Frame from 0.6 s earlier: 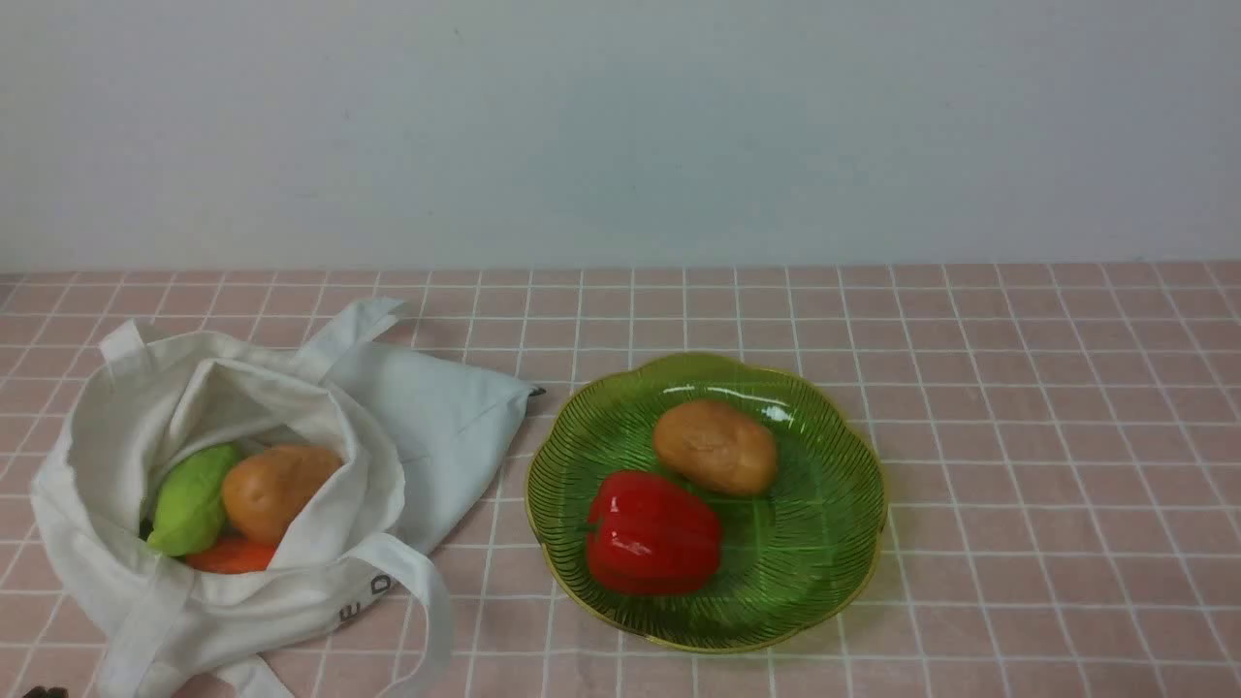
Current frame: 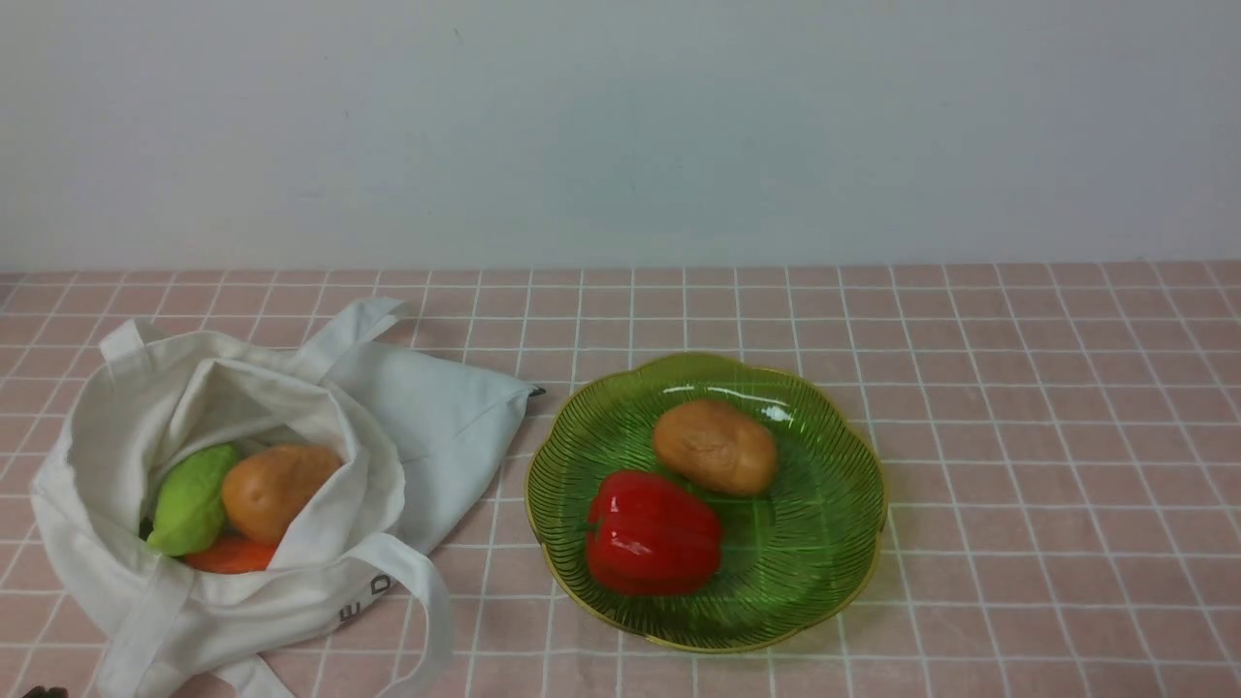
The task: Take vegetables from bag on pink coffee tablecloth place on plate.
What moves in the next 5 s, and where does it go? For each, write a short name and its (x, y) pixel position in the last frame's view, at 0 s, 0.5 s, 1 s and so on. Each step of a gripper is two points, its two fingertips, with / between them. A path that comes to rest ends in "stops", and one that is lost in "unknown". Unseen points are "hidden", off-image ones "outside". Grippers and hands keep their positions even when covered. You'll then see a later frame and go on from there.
brown potato: (283, 493) (283, 493) (283, 493) (283, 493) (283, 493) (280, 492) (271, 491) (384, 430) (564, 456) (685, 519) (760, 556)
robot's left gripper: outside (24, 619)/(24, 619) outside (133, 505)/(133, 505) (237, 487)/(241, 487) (238, 450)/(311, 469) (247, 475)/(305, 490) (248, 393)/(314, 416) (691, 462)/(750, 498) (740, 509)/(813, 540) (641, 314)/(652, 317)

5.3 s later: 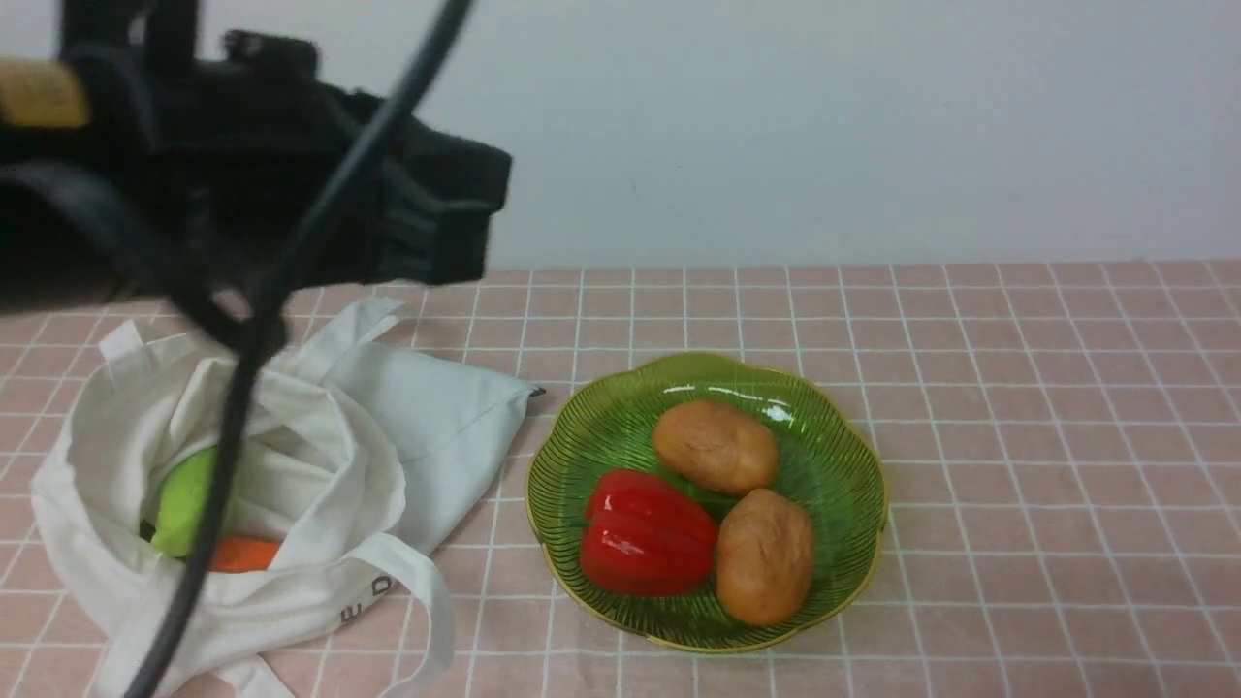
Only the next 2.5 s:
robot's left gripper: (508, 176)/(508, 176) (303, 376)/(303, 376) (38, 444)/(38, 444) (67, 688)/(67, 688) outside outside

